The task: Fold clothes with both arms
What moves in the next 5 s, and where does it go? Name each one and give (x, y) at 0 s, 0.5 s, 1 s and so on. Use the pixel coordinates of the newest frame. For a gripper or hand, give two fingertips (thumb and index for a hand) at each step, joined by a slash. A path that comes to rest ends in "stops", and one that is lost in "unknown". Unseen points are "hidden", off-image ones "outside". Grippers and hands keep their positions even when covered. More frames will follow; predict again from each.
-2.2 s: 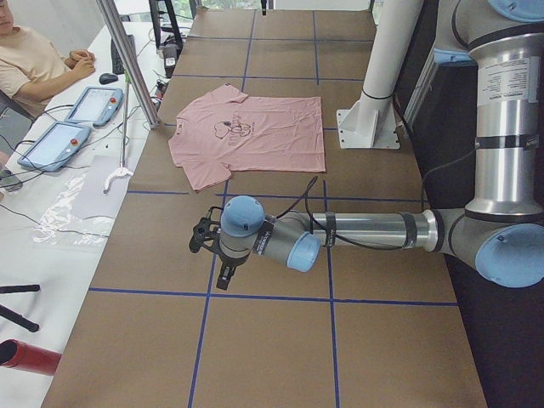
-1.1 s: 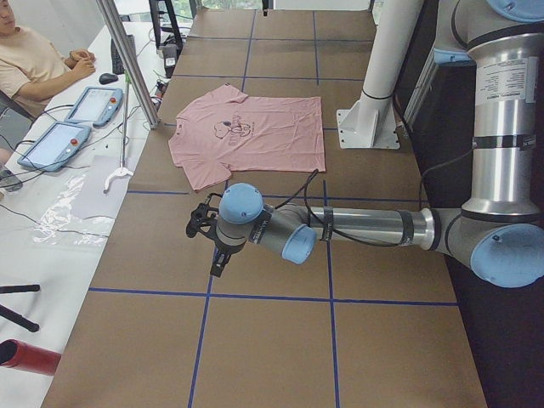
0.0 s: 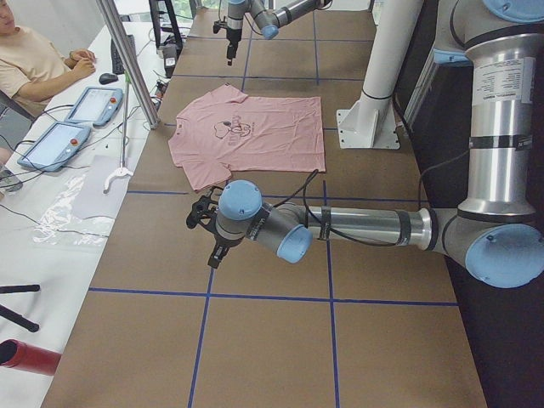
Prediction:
robot's right gripper: (230, 68)/(234, 61) (224, 81)/(230, 76) (225, 85)/(230, 81) (226, 87)/(229, 84) (227, 86)/(227, 86) (226, 86)/(226, 85) (224, 88)/(229, 83) (225, 88)/(228, 85) (225, 88)/(225, 88) (220, 99)/(220, 99) (216, 106)/(217, 105)

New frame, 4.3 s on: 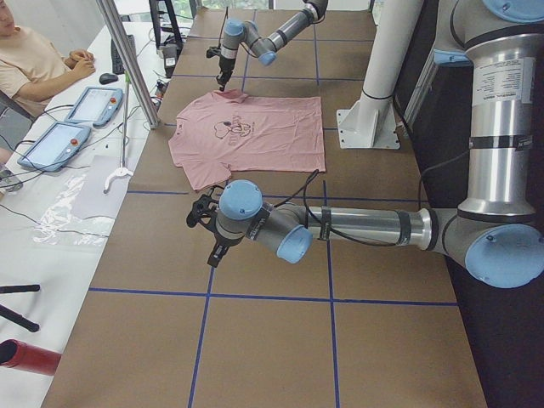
robot's left gripper: (216, 259)/(231, 234) (220, 257)/(235, 231) (219, 255)/(234, 229) (221, 222)/(230, 198) (217, 191)/(222, 170) (202, 192)/(206, 175) (199, 193)/(203, 180) (197, 193)/(200, 183) (195, 193)/(198, 185) (197, 175)/(197, 175) (210, 150)/(210, 150)
robot's right gripper: (222, 93)/(222, 93) (217, 104)/(217, 104) (213, 106)/(217, 102) (221, 92)/(228, 86) (235, 71)/(241, 67) (241, 63)/(246, 60) stops

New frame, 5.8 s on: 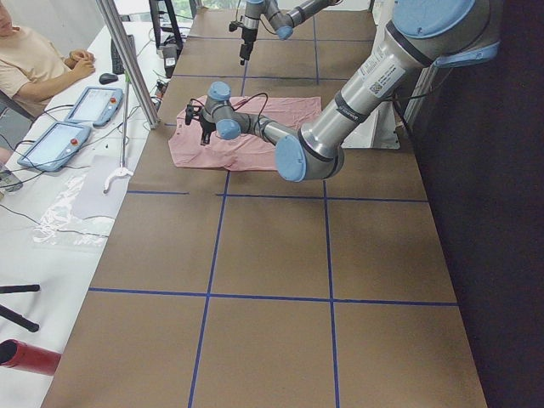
robot's left gripper: (204, 144)/(204, 142) (223, 141)/(225, 128) (246, 145)/(248, 131) (249, 147)/(250, 133) (248, 147)/(249, 133) (246, 149)/(247, 135) (246, 151)/(247, 137) (257, 149)/(256, 135) (299, 159)/(295, 146) (324, 171)/(319, 159) (327, 173)/(322, 163)
robot's right gripper: (243, 67)/(247, 63) (250, 76)/(256, 73) (285, 96)/(292, 93) (311, 101)/(320, 96) (314, 102)/(322, 96) (314, 103)/(321, 98) (316, 101)/(317, 101) stops

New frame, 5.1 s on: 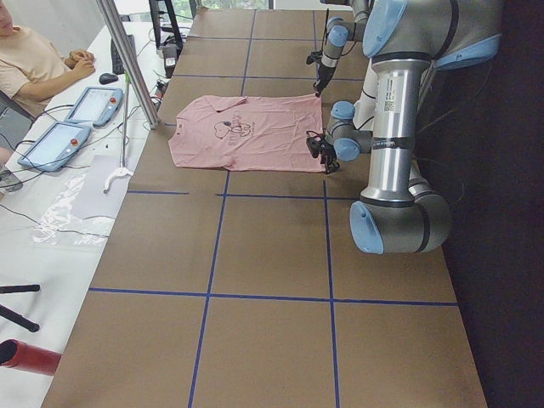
pink printed T-shirt: (248, 134) (248, 134) (249, 134) (257, 132) (262, 131) (254, 133) (244, 133) (236, 133) (234, 133) stops
robot's left gripper: (327, 173)/(322, 164) (326, 173)/(323, 168) (324, 168)/(324, 167) (334, 153)/(334, 153) (342, 144)/(342, 144) (304, 136)/(304, 135) (258, 149)/(258, 149) (225, 156)/(224, 155) (209, 161)/(209, 161) (205, 164)/(205, 164) (203, 167)/(203, 166)
robot's right gripper: (317, 97)/(318, 97) (317, 97)/(317, 97) (317, 97)/(317, 97) (321, 92)/(322, 92) (325, 83)/(325, 83) (301, 86)/(301, 86) (263, 88)/(263, 88) (230, 91)/(230, 91) (217, 90)/(217, 90) (214, 93)/(215, 92) (213, 95)/(214, 94)

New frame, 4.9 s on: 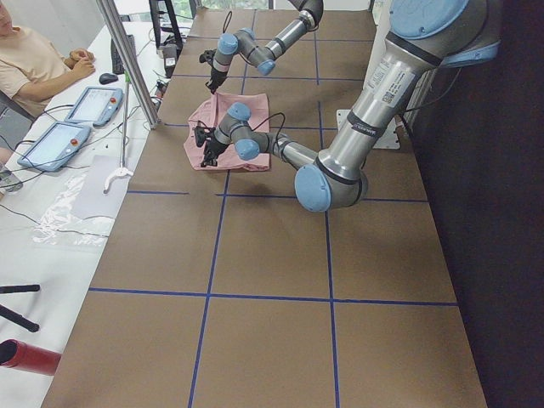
pink printed T-shirt: (230, 133) (230, 133) (230, 133) (230, 133) (230, 133) (230, 133) (230, 133) (230, 133) (246, 129) (266, 122) (285, 116)
hand on the left: (87, 60)/(94, 65) (87, 60)/(94, 65) (87, 60)/(94, 65) (87, 60)/(94, 65) (87, 60)/(94, 65) (87, 60)/(94, 65) (75, 54)/(82, 57) (24, 25)/(29, 23) (16, 20)/(20, 16) stops
robot's left gripper: (203, 167)/(203, 166) (203, 167)/(203, 166) (202, 163)/(201, 156) (202, 162)/(202, 155) (202, 160)/(202, 153) (203, 160)/(202, 152) (203, 160)/(202, 153) (203, 159)/(202, 152) (208, 144)/(208, 136) (225, 128)/(225, 120) (252, 124)/(250, 111)
robot's right gripper: (213, 95)/(214, 94) (210, 96)/(214, 94) (209, 91)/(218, 87) (242, 93)/(251, 90) (260, 97)/(269, 92) (261, 98)/(269, 94) (260, 99)/(267, 95) (265, 97)/(265, 97) (289, 90)/(289, 90) (326, 81)/(326, 80) (334, 82)/(340, 75)

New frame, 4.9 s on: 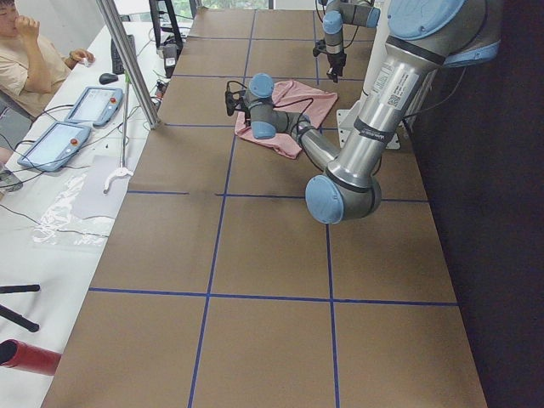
pink printed T-shirt: (285, 116) (285, 116) (285, 116) (285, 116) (285, 116) (284, 117) (280, 118) (275, 119) (269, 121) (258, 124) (247, 127)
hand on the left: (16, 20)/(20, 16) (16, 21)/(20, 17) (15, 21)/(19, 17) (14, 22)/(18, 18) (13, 23)/(17, 18) (13, 24)/(16, 19) (30, 30)/(35, 26) (47, 37)/(53, 33) (62, 43)/(69, 40) (72, 49)/(79, 49) (82, 55)/(90, 57)
robot's left gripper: (248, 123)/(246, 110) (279, 139)/(274, 122) (291, 153)/(284, 139) (293, 159)/(287, 147) (293, 159)/(289, 151) (294, 160)/(290, 152) (294, 158)/(292, 154) (289, 150)/(289, 150) (249, 143)/(249, 143) (212, 134)/(212, 134) (192, 133)/(192, 133)
robot's right gripper: (335, 83)/(340, 76) (299, 69)/(311, 61) (277, 65)/(289, 58) (274, 67)/(286, 61) (273, 68)/(285, 61) (272, 68)/(285, 62) (272, 69)/(284, 62) (272, 70)/(284, 63) stops

